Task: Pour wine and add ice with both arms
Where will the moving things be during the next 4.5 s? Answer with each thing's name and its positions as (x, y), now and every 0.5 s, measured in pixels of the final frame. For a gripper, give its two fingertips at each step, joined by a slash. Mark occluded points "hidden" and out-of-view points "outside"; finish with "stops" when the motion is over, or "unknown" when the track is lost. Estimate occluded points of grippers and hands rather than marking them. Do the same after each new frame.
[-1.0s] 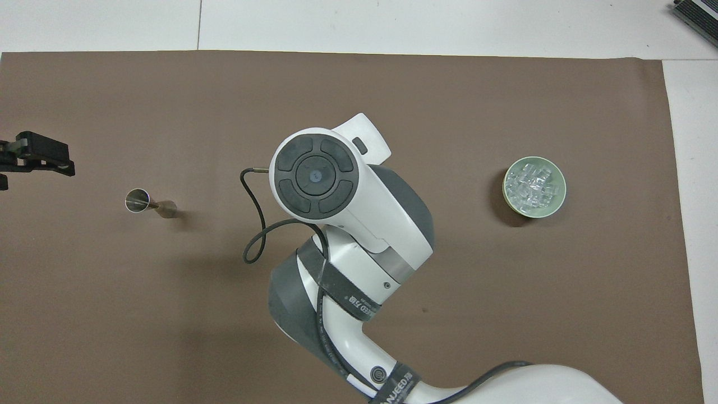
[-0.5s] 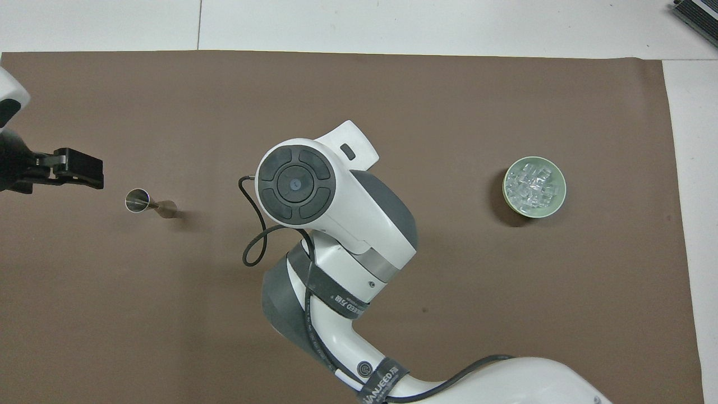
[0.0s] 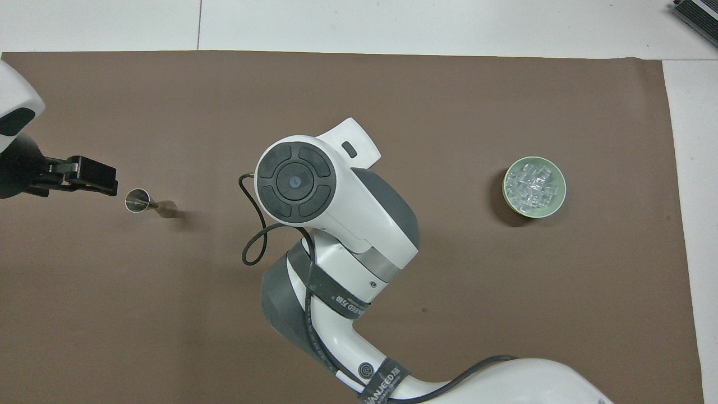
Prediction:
robot's left gripper: (113, 188)/(49, 189) (98, 190)/(35, 194) (105, 217)/(40, 219) (103, 216)/(38, 219) (81, 209)/(13, 213) (79, 220)/(13, 217) (76, 225)/(12, 222) (63, 224)/outside stops
robot's right gripper: (340, 179)/(306, 175) (346, 172)/(308, 167) (377, 167)/(322, 158) (475, 196)/(409, 185) (532, 207)/(466, 193) (605, 228)/(535, 215) (654, 223)/(585, 210) (702, 201)/(633, 194) (696, 197)/(628, 190) (694, 196)/(626, 193)

